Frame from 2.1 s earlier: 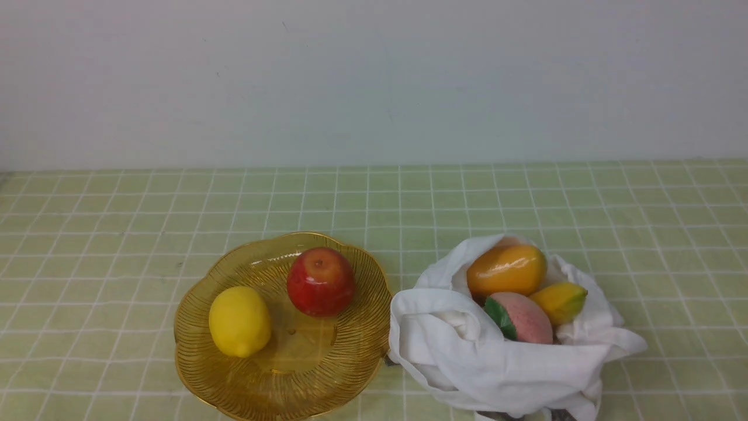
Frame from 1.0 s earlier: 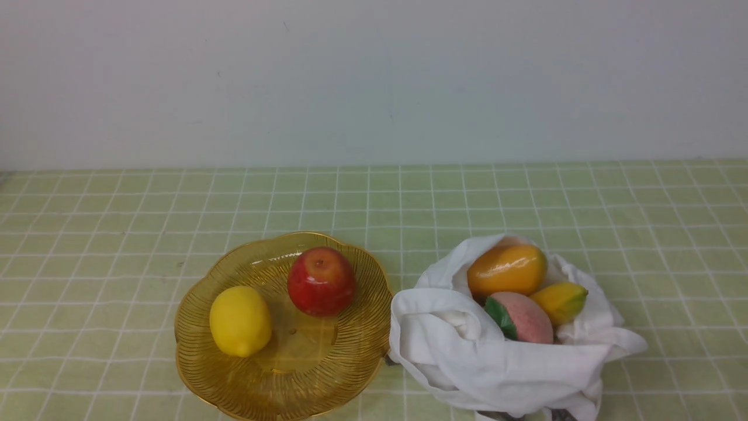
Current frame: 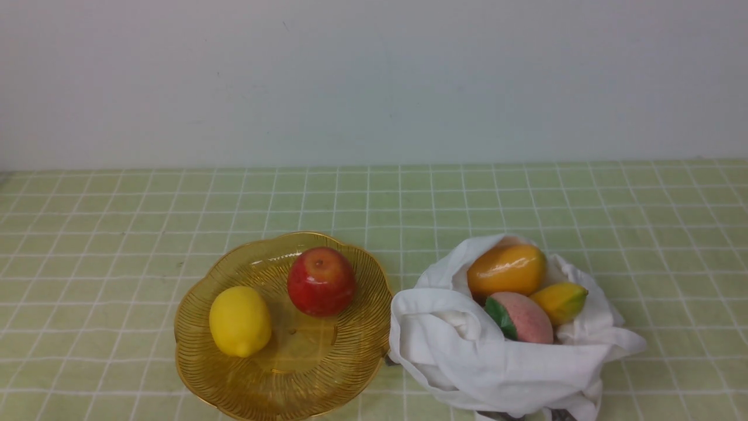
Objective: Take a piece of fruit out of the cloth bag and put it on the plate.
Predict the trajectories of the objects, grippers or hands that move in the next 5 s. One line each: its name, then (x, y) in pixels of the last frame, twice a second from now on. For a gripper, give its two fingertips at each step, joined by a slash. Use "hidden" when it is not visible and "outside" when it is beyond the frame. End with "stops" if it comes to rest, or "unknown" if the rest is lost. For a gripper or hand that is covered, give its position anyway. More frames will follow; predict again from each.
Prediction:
yellow banana: (524, 323) (524, 323) (524, 323) (528, 310) (532, 297) (548, 303) (565, 310) (580, 316) (590, 326) (594, 319) (581, 287)
orange mango: (500, 275) (500, 275) (500, 275) (501, 268) (503, 261) (518, 265) (534, 270) (540, 277) (545, 280) (572, 294) (630, 314)
pink peach with green leaf: (518, 323) (518, 323) (518, 323) (516, 325) (514, 326) (517, 333) (520, 339) (515, 353) (508, 364) (512, 360) (517, 345)
white cloth bag: (510, 331) (510, 331) (510, 331) (508, 331) (507, 331) (509, 334) (511, 338) (509, 344) (505, 349) (507, 346) (512, 338)
robot's right gripper: outside (647, 262)/(649, 261) (553, 282)/(591, 268) (552, 297)/(575, 290) (567, 260)/(591, 251) (591, 256)/(615, 244) (619, 276)/(645, 263) (633, 272)/(660, 259) (655, 307)/(681, 293) (682, 315)/(709, 298) (666, 288)/(691, 271)

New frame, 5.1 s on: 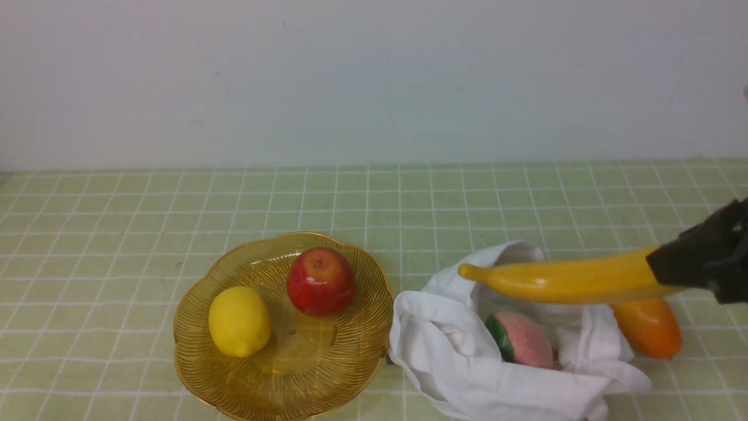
yellow banana: (579, 281) (429, 242) (288, 322) (297, 343) (302, 351) stops
orange mango: (642, 318) (639, 330) (631, 330) stops
yellow lemon: (240, 320) (240, 320) (240, 320) (229, 313) stops
robot's right gripper: (663, 270)/(689, 254) (518, 219)/(536, 205) (351, 287)/(366, 267) (319, 306)/(343, 279) (376, 265)/(405, 237) outside outside outside outside outside outside

